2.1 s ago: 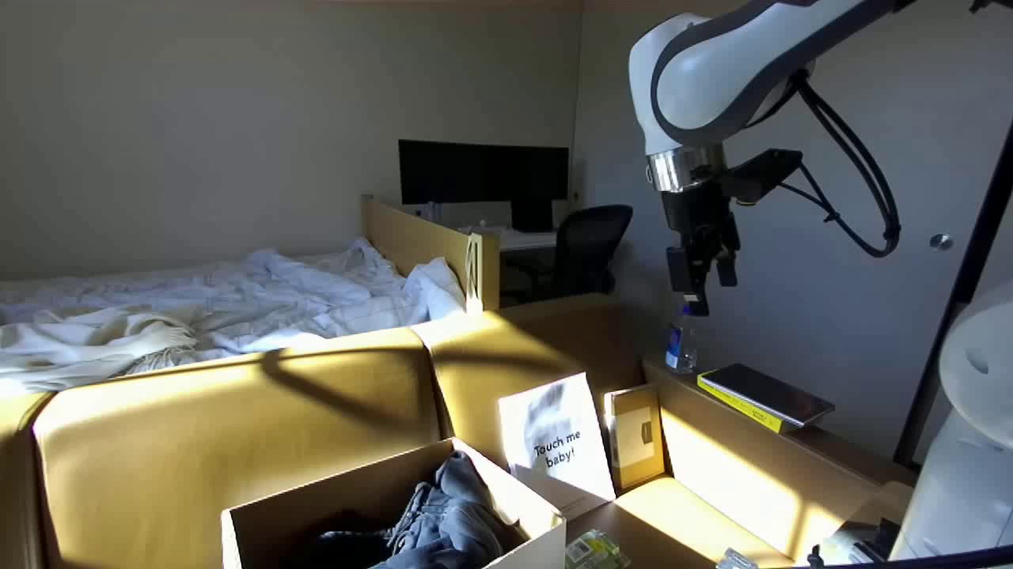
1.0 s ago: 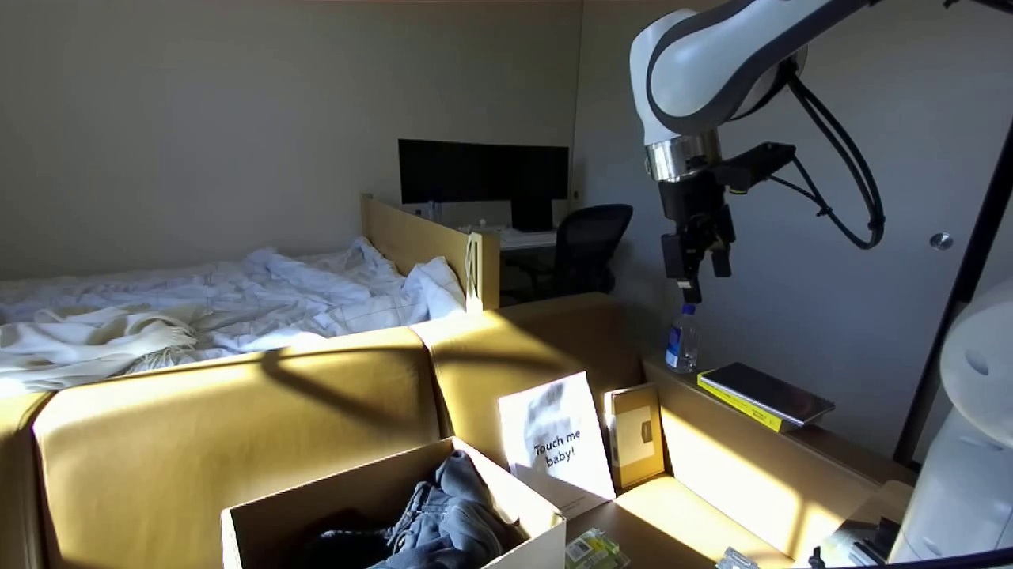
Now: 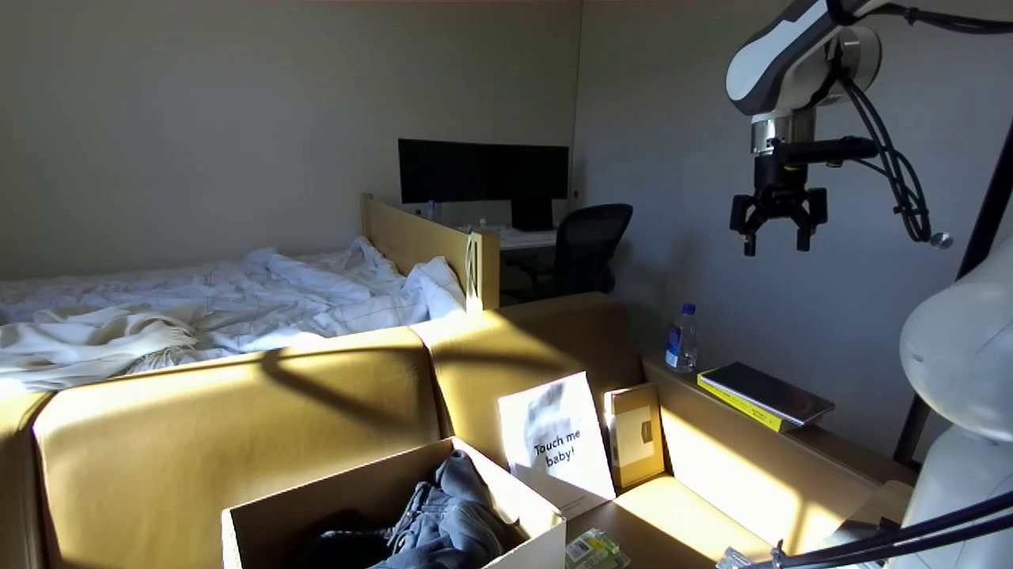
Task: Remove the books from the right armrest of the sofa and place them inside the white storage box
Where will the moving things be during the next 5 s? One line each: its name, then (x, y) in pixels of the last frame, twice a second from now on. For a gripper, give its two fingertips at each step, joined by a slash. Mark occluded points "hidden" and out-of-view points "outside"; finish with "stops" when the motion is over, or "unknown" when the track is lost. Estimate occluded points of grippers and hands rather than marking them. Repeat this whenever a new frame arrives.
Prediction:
gripper: (802, 251)/(753, 257) (812, 272)/(762, 267) (798, 295)/(754, 287) (799, 298)/(761, 297) (811, 306)/(777, 310) (812, 318)/(779, 321) (809, 350)/(785, 352) (815, 375)/(796, 371) (827, 386)/(805, 382) (824, 389)/(801, 381) (817, 391)/(793, 381)

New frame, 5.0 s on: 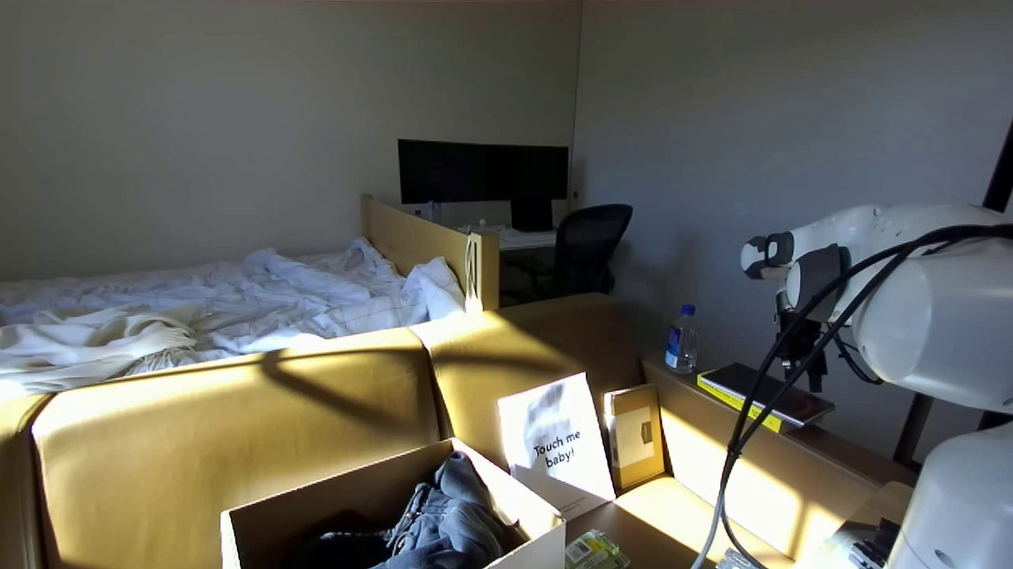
gripper: (817, 391)/(793, 381) (819, 395)/(795, 386) (822, 390)/(798, 385) (831, 400)/(808, 394) (832, 415)/(813, 399) (836, 417)/(822, 403) (832, 410)/(827, 405) (835, 406)/(833, 403) (834, 385)/(823, 373) (772, 355)/(757, 342) (720, 354)/(699, 354)

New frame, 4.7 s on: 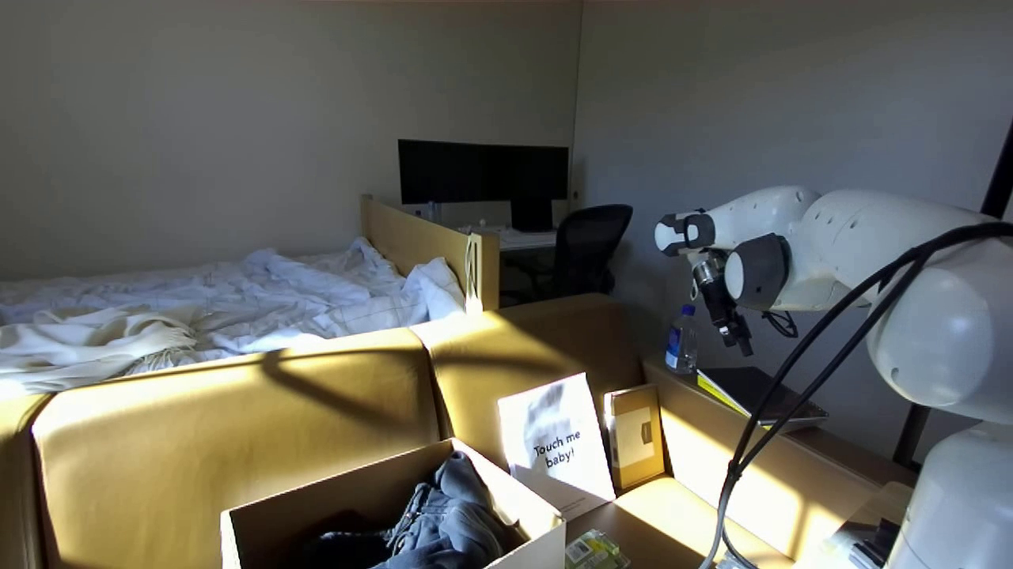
gripper: (751, 354)/(734, 345) (711, 349)/(690, 352) (706, 323)/(682, 329) (711, 299)/(684, 304) (710, 274)/(683, 278) (711, 257)/(694, 255) (714, 261)/(705, 247) (712, 276)/(694, 261) (683, 308)/(661, 301) (672, 333)/(651, 331) (668, 357)/(648, 360)

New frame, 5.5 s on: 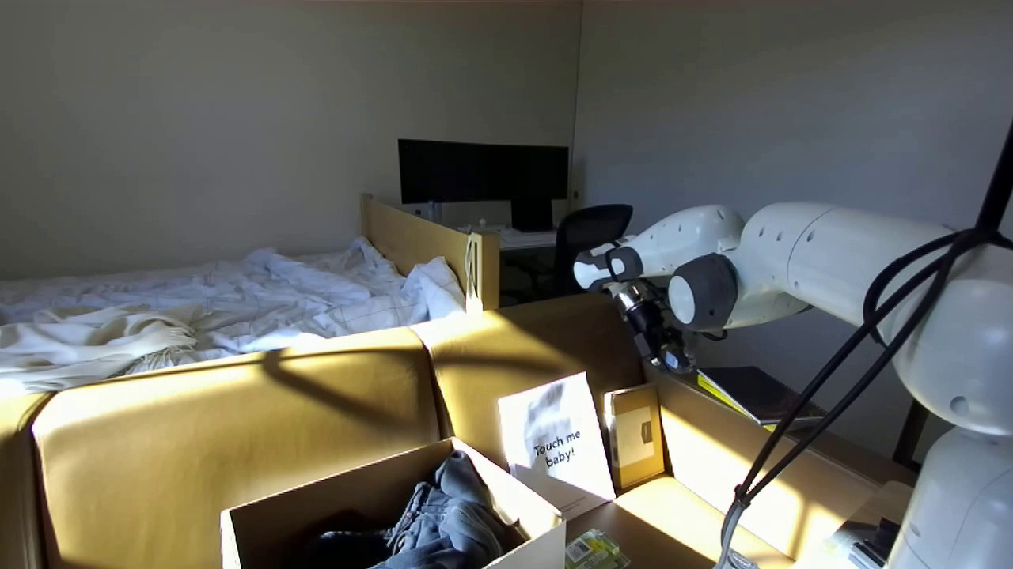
gripper: (687, 366)/(668, 373) (680, 371)/(661, 377) (665, 375)/(641, 379) (656, 355)/(630, 358) (652, 339)/(627, 343) (655, 344)/(630, 348) (659, 347)/(635, 352) (669, 352)/(647, 355) (677, 361)/(652, 361) (697, 380)/(666, 382) (728, 408)/(697, 415)

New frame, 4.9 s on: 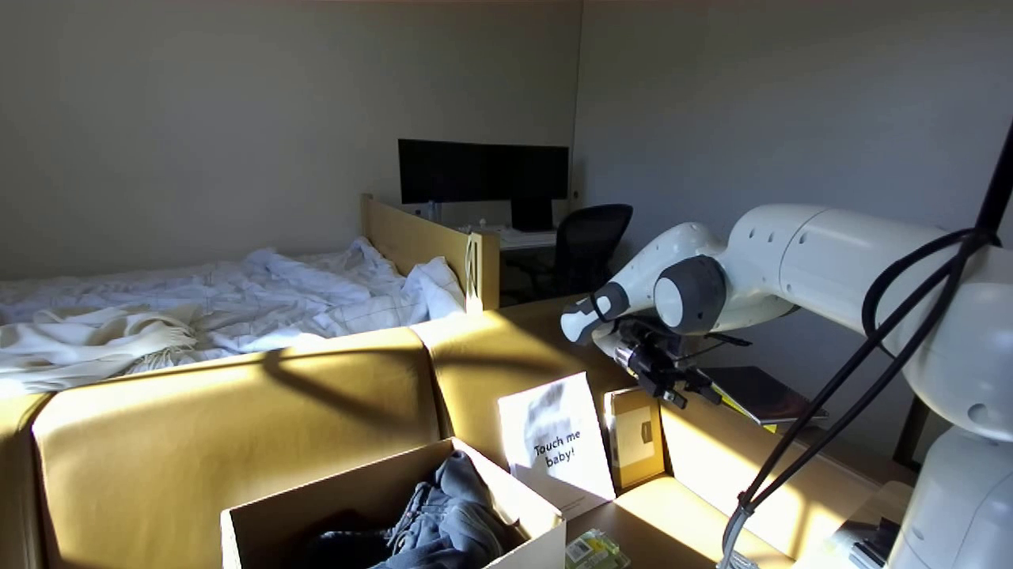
gripper: (720, 400)/(688, 406) (736, 425)/(713, 435) (720, 421)/(701, 430) (722, 399)/(706, 405) (729, 379)/(713, 382) (725, 375)/(709, 388) (767, 379)/(742, 397) (754, 389)/(726, 409) (763, 406)/(733, 430) (748, 396)/(719, 420) (752, 404)/(723, 429)

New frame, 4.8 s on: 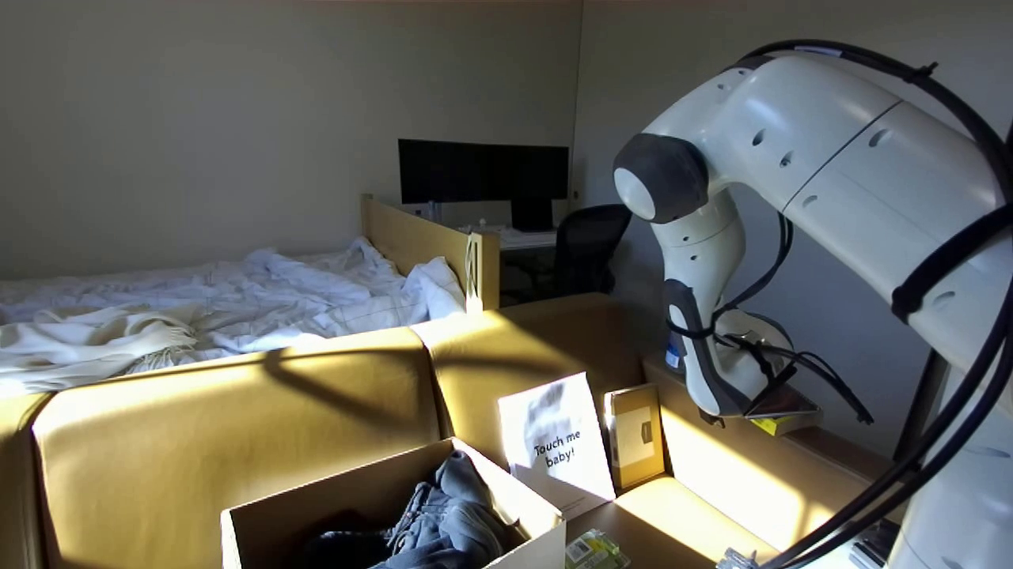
thin black book: (753, 389) (756, 393) (755, 393) (753, 392) (750, 392) (736, 384) (718, 369) (698, 367) (667, 360) (630, 362) (597, 379)
gripper: (750, 400)/(721, 425) (753, 407)/(724, 432) (749, 413)/(733, 427) (742, 412)/(741, 413) (736, 406)/(735, 406) (726, 391)/(726, 392) (718, 363)/(718, 364) (713, 356)/(713, 357) (658, 366)/(658, 366) (624, 366)/(624, 367) (597, 375)/(597, 376)

